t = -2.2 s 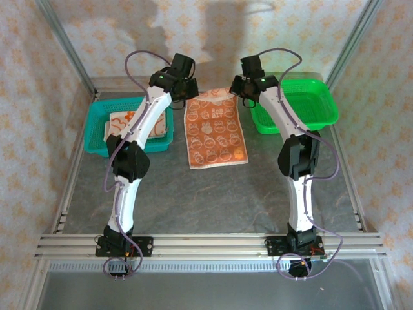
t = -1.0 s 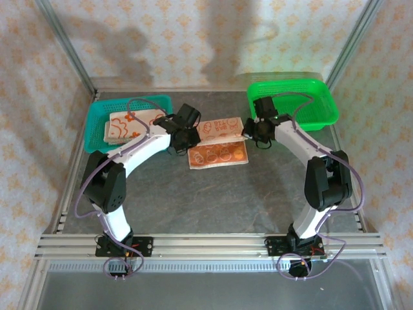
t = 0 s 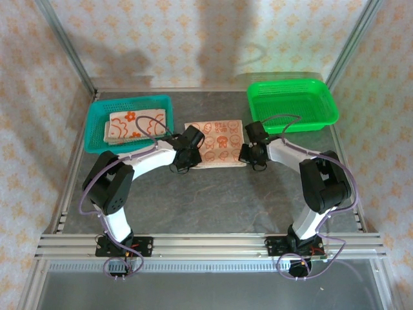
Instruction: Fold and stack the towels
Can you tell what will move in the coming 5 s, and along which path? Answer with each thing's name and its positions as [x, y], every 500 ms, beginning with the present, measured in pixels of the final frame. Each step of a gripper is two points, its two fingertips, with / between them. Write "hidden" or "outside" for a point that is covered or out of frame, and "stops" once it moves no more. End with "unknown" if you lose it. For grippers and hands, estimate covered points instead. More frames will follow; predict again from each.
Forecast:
orange rabbit-print towel: [216, 145] [216, 146] [216, 146] [216, 158] [217, 180] stops
robot's left gripper: [192, 162]/[192, 162] [184, 163]/[195, 160] [197, 153]/[199, 153] [195, 171]/[196, 171] [193, 195]/[194, 195] [194, 158]/[194, 158] [188, 160]/[188, 160] [187, 159]/[187, 159] [183, 151]/[188, 152] stops
robot's right gripper: [246, 159]/[246, 159] [242, 161]/[251, 163] [235, 154]/[238, 154] [237, 173]/[239, 173] [243, 195]/[245, 196] [238, 161]/[238, 161] [242, 154]/[242, 154] [242, 154]/[242, 154] [238, 147]/[243, 147] [240, 149]/[246, 150] [241, 149]/[242, 149]

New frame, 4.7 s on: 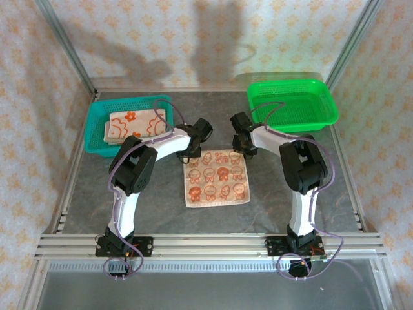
orange rabbit-print towel: [216, 178] [216, 178] [218, 176] [221, 172] [222, 175] [223, 180] [223, 180] [223, 180] [222, 180] [222, 182] [222, 185]
robot's left gripper: [182, 153]/[189, 153] [182, 152]/[188, 153] [187, 153]/[187, 153] [194, 141]/[194, 141] [191, 155]/[191, 155] [186, 170]/[199, 170] [189, 178]/[197, 177] [192, 181]/[198, 180] [194, 181]/[194, 181] [189, 176]/[189, 176] [188, 188]/[188, 188]
robot's right gripper: [240, 149]/[245, 150] [241, 149]/[242, 149] [241, 148]/[241, 148] [246, 138]/[246, 138] [251, 154]/[251, 154] [248, 163]/[257, 166] [248, 167]/[256, 169] [250, 169]/[256, 170] [253, 169]/[253, 169] [253, 168]/[253, 168] [253, 182]/[253, 182]

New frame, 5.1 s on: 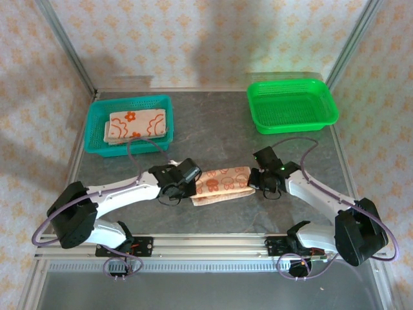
orange rabbit-print towel: [222, 185] [223, 186] [223, 188] [223, 188] [223, 188] [219, 188] [210, 185] [190, 150] [184, 123] [165, 116] [158, 113]
robot's left gripper: [189, 190]/[189, 190] [192, 196]/[192, 196] [186, 202]/[195, 200] [190, 191]/[203, 188] [190, 193]/[202, 190] [192, 193]/[194, 192] [186, 181]/[186, 181] [186, 136]/[186, 136] [177, 106]/[177, 106] [151, 98]/[151, 98] [139, 97]/[139, 97]
robot's right gripper: [254, 183]/[254, 183] [256, 185]/[256, 185] [255, 190]/[262, 192] [246, 178]/[248, 179] [240, 183]/[243, 183] [239, 183]/[244, 184] [232, 169]/[253, 174] [234, 158]/[255, 164] [232, 153]/[254, 160] [228, 153]/[250, 159] [226, 152]/[248, 158]

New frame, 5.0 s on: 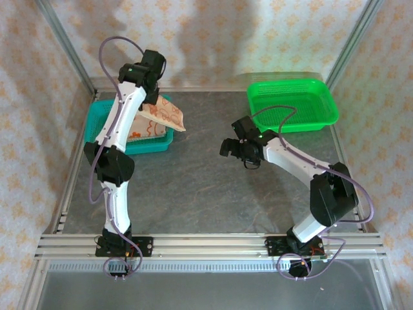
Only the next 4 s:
orange rabbit-print towel: [158, 113] [149, 117] [140, 122] [138, 123] [137, 123] [137, 123] [137, 122] stops
robot's left gripper: [139, 97]/[139, 97] [129, 108]/[129, 108] [122, 108]/[122, 108] [121, 112]/[122, 112] [110, 110]/[132, 116] [107, 126]/[132, 121] [101, 170]/[125, 161] [113, 155]/[136, 150] [120, 147]/[143, 143]
robot's right gripper: [226, 152]/[248, 158] [224, 151]/[246, 156] [224, 152]/[246, 156] [224, 152]/[246, 156] [227, 151]/[249, 156] [247, 139]/[270, 145] [274, 152]/[299, 155] [284, 145]/[306, 151] [279, 143]/[301, 148]

